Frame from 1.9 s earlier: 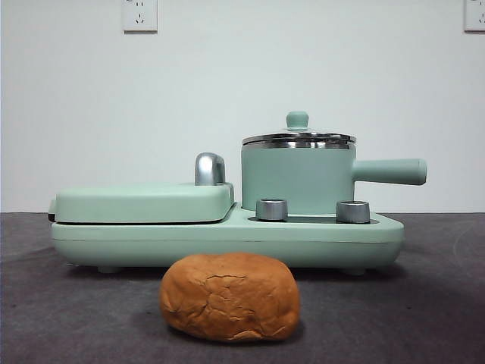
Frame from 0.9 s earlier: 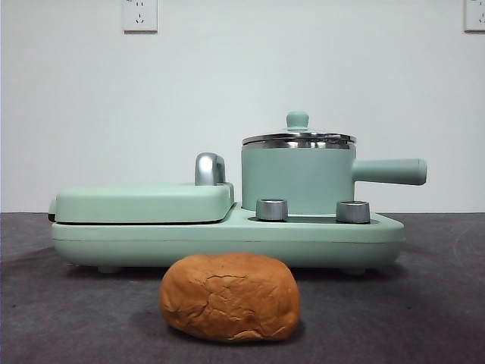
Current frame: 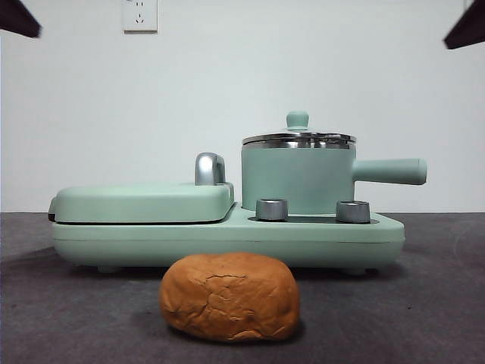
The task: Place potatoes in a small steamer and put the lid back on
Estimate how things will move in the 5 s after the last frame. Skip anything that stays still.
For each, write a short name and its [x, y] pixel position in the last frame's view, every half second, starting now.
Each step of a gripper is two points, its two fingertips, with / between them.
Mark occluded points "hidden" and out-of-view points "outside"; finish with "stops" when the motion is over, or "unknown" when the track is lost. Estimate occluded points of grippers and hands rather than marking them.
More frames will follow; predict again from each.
glass lid with green knob: [299, 133] [299, 133] [299, 133] [299, 133] [299, 133] [299, 133] [299, 133] [299, 133] [299, 134] [299, 135] [293, 106]
left gripper: [37, 36]/[40, 30] [84, 40]/[91, 31] [103, 31]/[123, 19] [163, 42]/[186, 30] [227, 75]/[251, 66] [271, 96]/[296, 90] [285, 110]/[310, 105] [288, 121]/[312, 117] [293, 123]/[310, 119] [296, 123]/[308, 119] [289, 92]/[302, 87]
right gripper: [445, 42]/[449, 48] [411, 57]/[419, 63] [408, 65]/[429, 68] [410, 67]/[432, 70] stops

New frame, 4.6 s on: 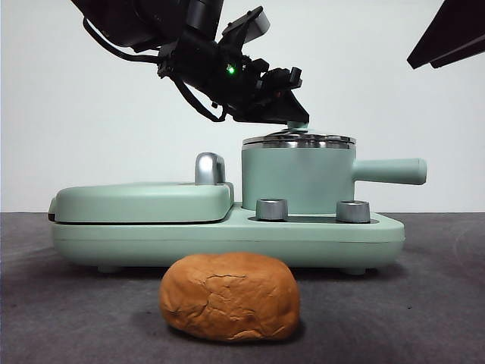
glass lid with green knob: [299, 135] [291, 102] [248, 88] [204, 73] [153, 53] [124, 35] [116, 32] [115, 34] stops
brown potato: [230, 297] [230, 297] [230, 297] [230, 297] [230, 297] [229, 298] [250, 258] [302, 112] [318, 67] [305, 109] [299, 148]
left gripper: [296, 123]/[308, 119] [287, 87]/[300, 82] [246, 70]/[260, 66] [205, 53]/[219, 49] [158, 32]/[171, 27] [131, 14]/[145, 9] [124, 10]/[138, 5] [123, 12]/[137, 8] stops
right gripper: [410, 64]/[433, 67] [409, 65]/[433, 67] [370, 85]/[389, 90] [330, 111]/[345, 118] [267, 212]/[282, 208] [239, 280]/[264, 268] [254, 268]/[289, 251] [300, 108]/[343, 103] [312, 62]/[352, 62] [299, 107]/[333, 105] [292, 147]/[321, 144]

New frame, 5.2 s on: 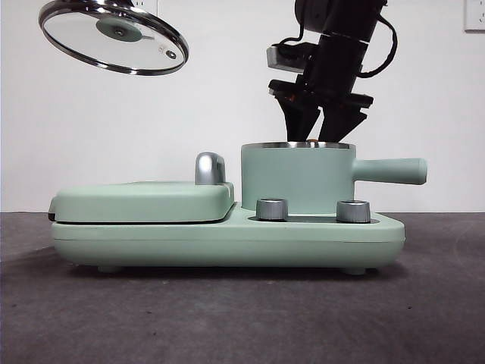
glass lid with green knob: [114, 36] [114, 36] [132, 32] [196, 37] [254, 70] [285, 120] [296, 129] [297, 133] stops
left gripper: [122, 14]/[136, 10] [122, 14]/[136, 10] [139, 10]/[152, 6] [197, 17]/[210, 12] [251, 52]/[264, 47] [281, 105]/[294, 100] [293, 116]/[305, 112] [295, 121]/[307, 117] stops
right gripper: [292, 158]/[318, 155] [289, 153]/[315, 151] [326, 49]/[359, 58] [390, 21]/[429, 37] [444, 16]/[482, 27] outside outside outside outside outside outside

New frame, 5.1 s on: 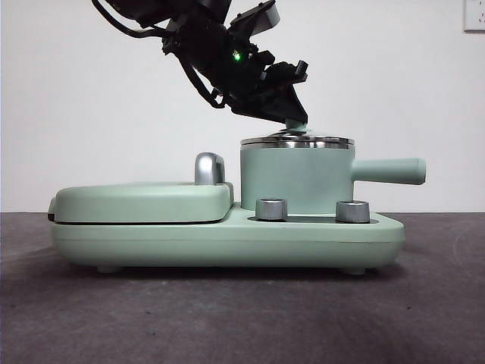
left gripper: [295, 124]/[307, 121] [270, 104]/[292, 100] [179, 88]/[203, 70] [82, 92]/[110, 69] [11, 95]/[42, 64] [14, 78]/[18, 71] outside outside outside outside outside
right gripper: outside outside outside [463, 67]/[480, 87] [417, 86]/[460, 108] [426, 86]/[435, 94] [422, 76]/[430, 83] [423, 76]/[430, 83] [423, 76]/[430, 83] [423, 76]/[430, 83] [447, 61]/[454, 68]

